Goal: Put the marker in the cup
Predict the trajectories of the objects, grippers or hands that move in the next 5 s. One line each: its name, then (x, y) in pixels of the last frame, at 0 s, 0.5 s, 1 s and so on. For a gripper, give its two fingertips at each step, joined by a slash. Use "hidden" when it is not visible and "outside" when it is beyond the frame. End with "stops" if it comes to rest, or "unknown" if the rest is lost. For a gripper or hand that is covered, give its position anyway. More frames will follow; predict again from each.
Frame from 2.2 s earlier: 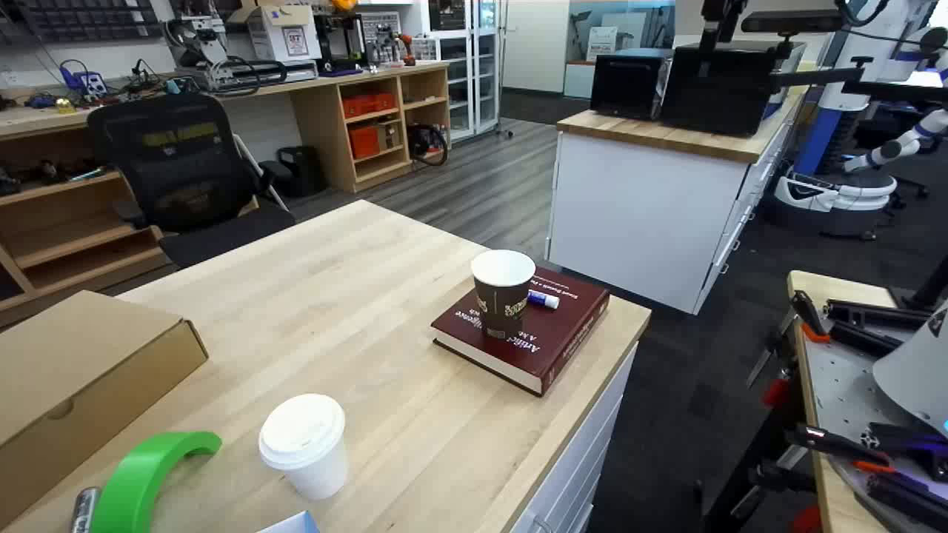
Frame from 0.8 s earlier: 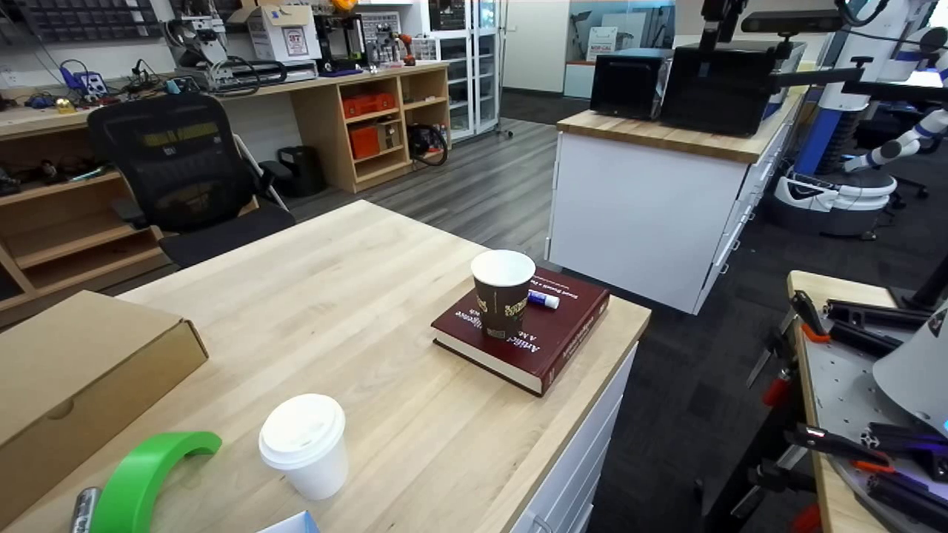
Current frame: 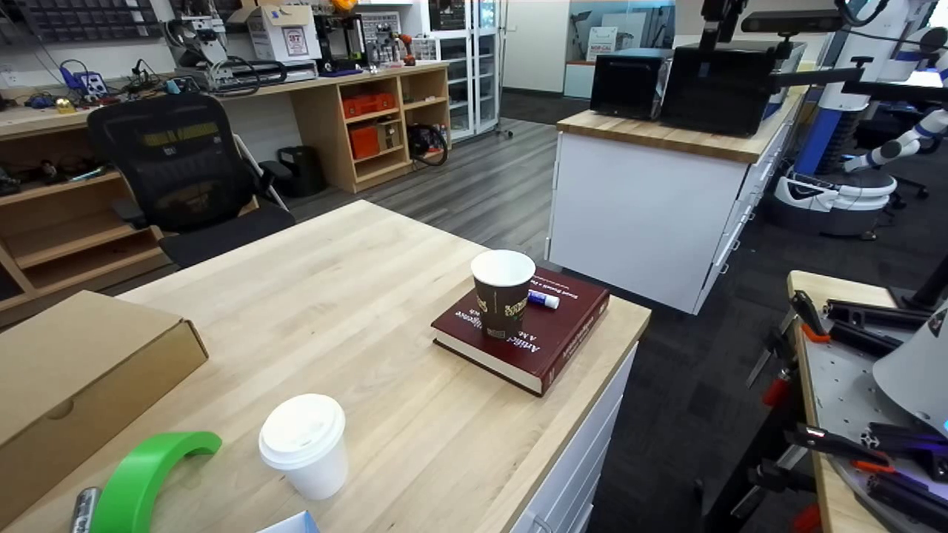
gripper: (721, 42)/(706, 50) (713, 45)/(700, 54) (700, 55)/(687, 65) (684, 73)/(666, 83) (662, 99)/(636, 106) (642, 117)/(613, 126) (640, 118)/(611, 127) (640, 128)/(613, 138) (624, 154)/(600, 168) (602, 185)/(576, 202) (586, 212)/(560, 232)

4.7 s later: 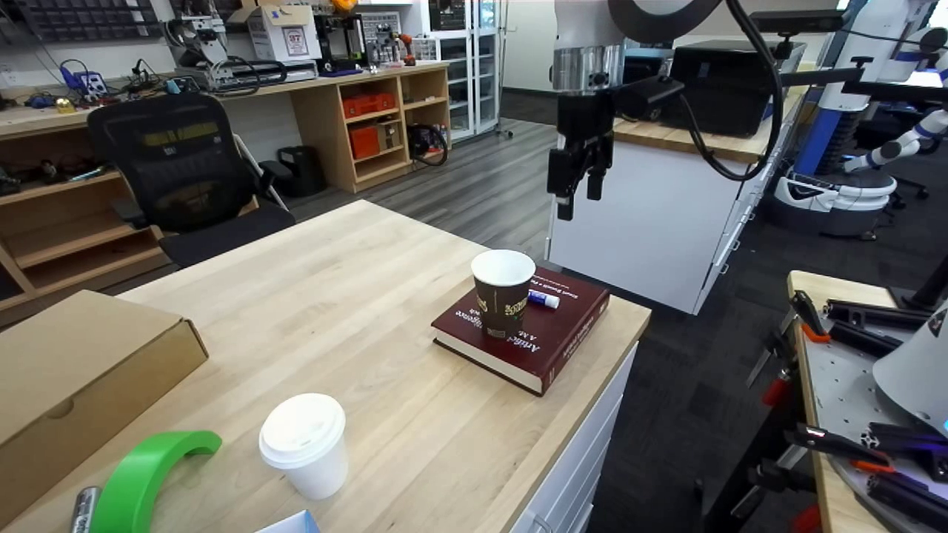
gripper: (592, 198)/(566, 217) (584, 217)/(559, 238) (584, 217)/(559, 238) (584, 231)/(560, 253) (579, 246)/(556, 272) (575, 256)/(553, 282) (574, 266)/(556, 293) (575, 265)/(556, 292) (573, 257)/(554, 282) (557, 245)/(536, 268) (538, 240)/(516, 264)

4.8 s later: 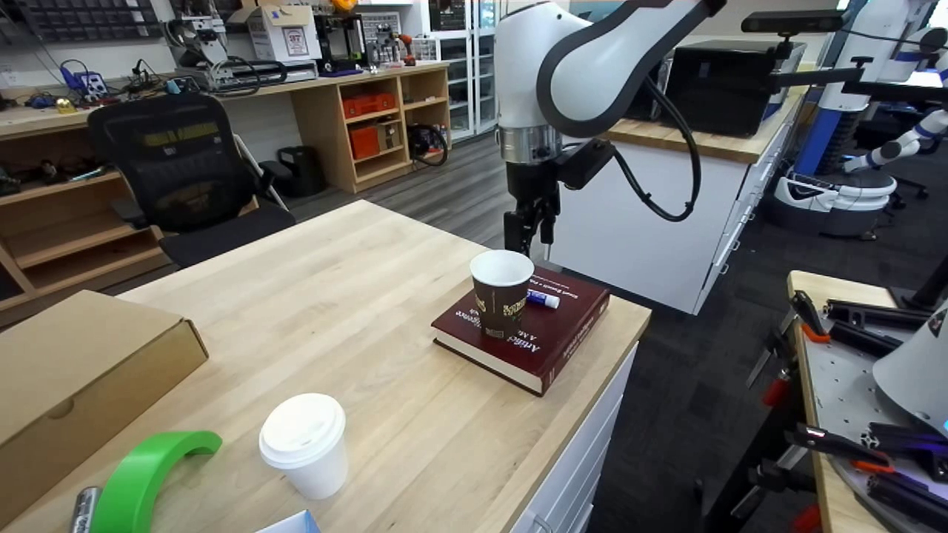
blue and white marker: (529, 295) (529, 295) (529, 295) (529, 295) (529, 295) (529, 285) (528, 265) (527, 244) (519, 218) (508, 197) (492, 205)
gripper: (546, 243)/(524, 267) (525, 239)/(502, 263) (520, 250)/(498, 274) (524, 261)/(503, 287) (527, 275)/(509, 299) (523, 285)/(515, 296) (519, 281)/(515, 287) (521, 246)/(517, 251) (513, 205)/(509, 209) (501, 194)/(497, 199) (481, 201)/(476, 206)

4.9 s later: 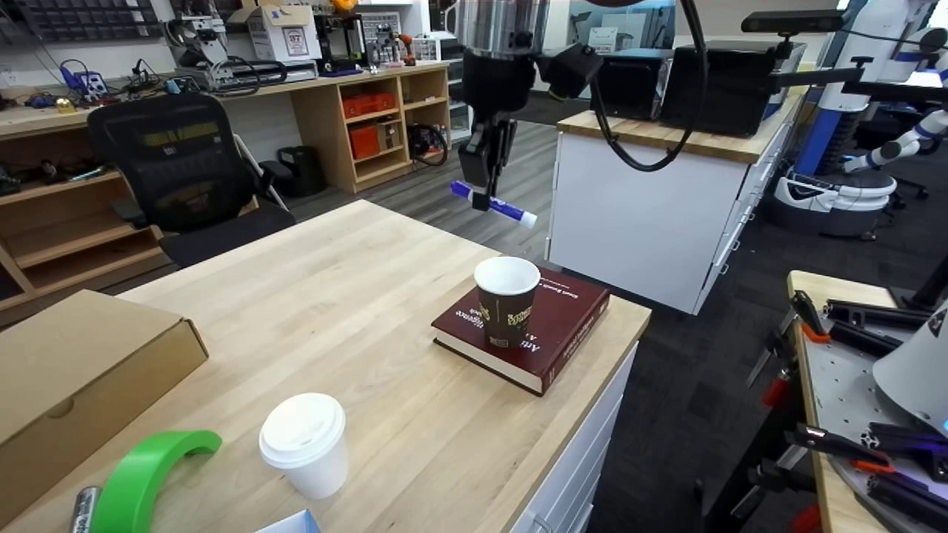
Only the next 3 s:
blue and white marker: (493, 204) (484, 213) (474, 222) (466, 231) (479, 238) (493, 267) (507, 301)
gripper: (486, 201)/(481, 206) (455, 201)/(450, 207) (448, 223)/(443, 228) (458, 225)/(454, 230) (473, 231)/(468, 236) (477, 240)/(470, 249) (485, 226)/(472, 251)

